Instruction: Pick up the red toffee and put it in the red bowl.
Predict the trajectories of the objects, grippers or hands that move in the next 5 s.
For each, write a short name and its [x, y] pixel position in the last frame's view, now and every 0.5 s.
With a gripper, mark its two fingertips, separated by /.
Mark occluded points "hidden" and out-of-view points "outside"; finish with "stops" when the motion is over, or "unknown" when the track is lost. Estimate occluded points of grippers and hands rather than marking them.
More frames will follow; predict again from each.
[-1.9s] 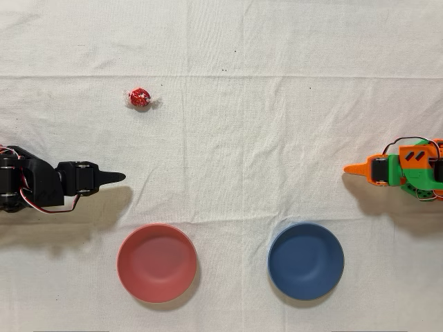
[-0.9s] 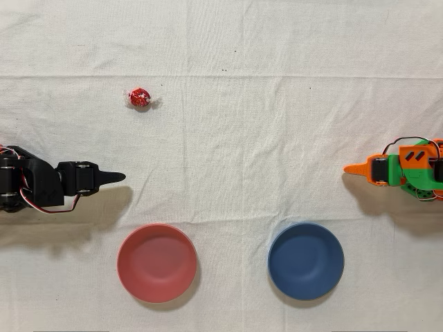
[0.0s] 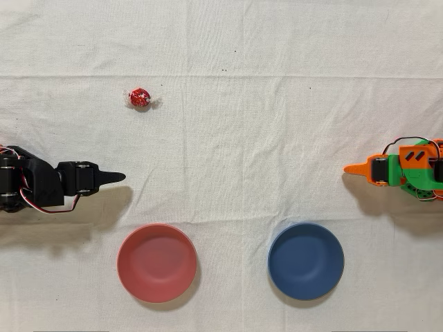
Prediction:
gripper: [122, 176]/[122, 176] [122, 176]/[122, 176] [122, 177]/[122, 177] [121, 175]/[121, 175] [129, 149]/[129, 149] [118, 117]/[118, 117] [121, 107]/[122, 106] [121, 112]/[122, 112] [122, 114]/[140, 94] [124, 112]/[143, 88] [122, 102]/[140, 78]

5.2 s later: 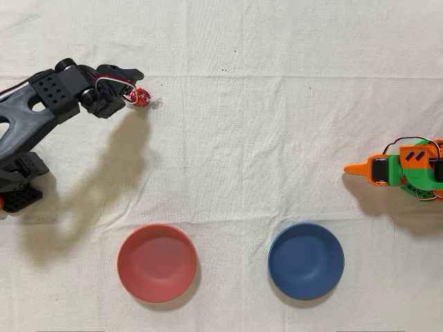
red wrapped toffee: [140, 98] [140, 97] [141, 97] [143, 97] [143, 96] [143, 98] [142, 102] [139, 104] [133, 121] [136, 158] [139, 214]
gripper: [125, 102]/[142, 79] [130, 100]/[147, 76] [135, 98]/[150, 75] [136, 107]/[152, 84] [135, 109]/[150, 87] [137, 108]/[149, 90] [137, 108]/[144, 98] [135, 109]/[142, 99] [131, 121]/[138, 110] [135, 158]/[144, 148] [140, 219]/[151, 212]

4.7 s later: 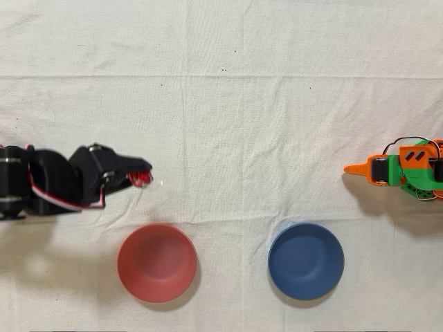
red wrapped toffee: [140, 176] [138, 239] [145, 258] [149, 273] [161, 266] [177, 250] stops
gripper: [140, 178]/[150, 169] [138, 238]/[150, 233] [145, 254]/[157, 253] [147, 269]/[159, 269] [148, 274]/[162, 274] [144, 279]/[170, 280] [142, 278]/[156, 279] [139, 269]/[139, 269] [141, 247]/[141, 247] [131, 209]/[131, 209] [127, 178]/[127, 178]

